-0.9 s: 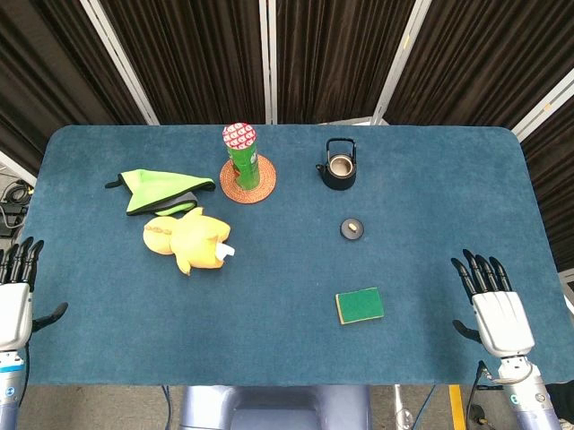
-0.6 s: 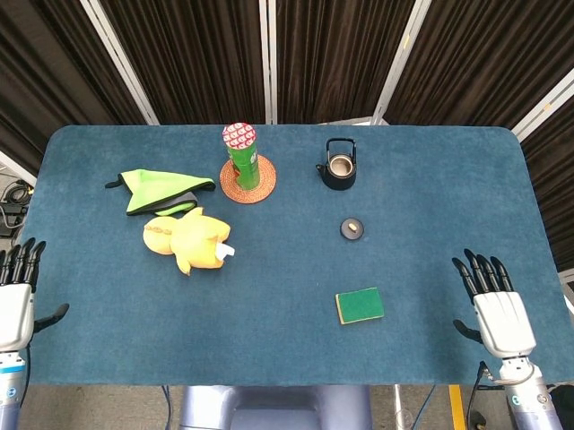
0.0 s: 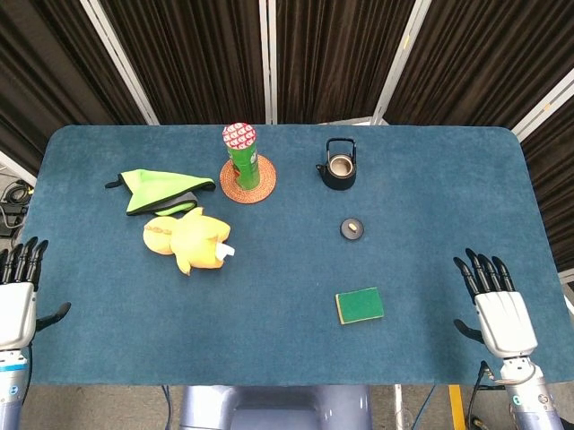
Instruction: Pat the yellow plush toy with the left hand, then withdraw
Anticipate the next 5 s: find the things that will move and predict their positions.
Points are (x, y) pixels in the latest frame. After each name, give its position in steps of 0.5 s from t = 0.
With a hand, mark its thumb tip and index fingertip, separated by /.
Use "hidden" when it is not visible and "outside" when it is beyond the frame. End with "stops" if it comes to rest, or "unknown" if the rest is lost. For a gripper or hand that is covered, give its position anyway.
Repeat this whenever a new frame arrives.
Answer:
left robot hand: (70, 304)/(47, 241) (63, 279)/(59, 234) (97, 254)/(110, 210) (140, 244)/(156, 205) (166, 245)/(186, 211) (188, 252)/(207, 219) (179, 249)/(198, 215) (183, 250)/(203, 215) (184, 252)/(204, 217) (157, 247)/(173, 212) (167, 249)/(184, 215)
right robot hand: (455, 321)/(455, 258) (456, 322)/(456, 259) (458, 320)/(460, 256) (459, 318)/(462, 254) (461, 316)/(466, 252) (461, 316)/(468, 252) (459, 317)/(465, 253) stops

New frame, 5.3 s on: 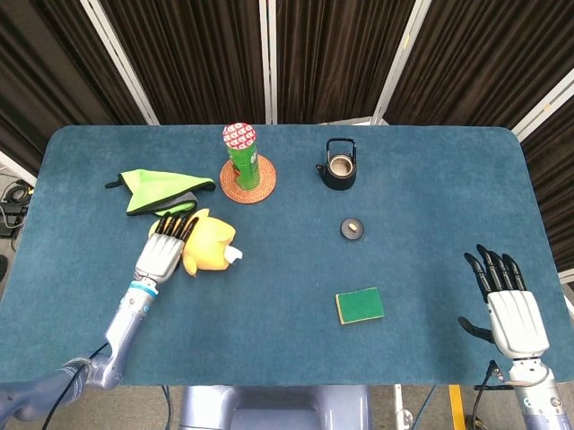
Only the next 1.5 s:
left robot hand: (179, 252)/(197, 219) (194, 259)/(215, 225) (167, 265)/(184, 227) (109, 280)/(117, 238)

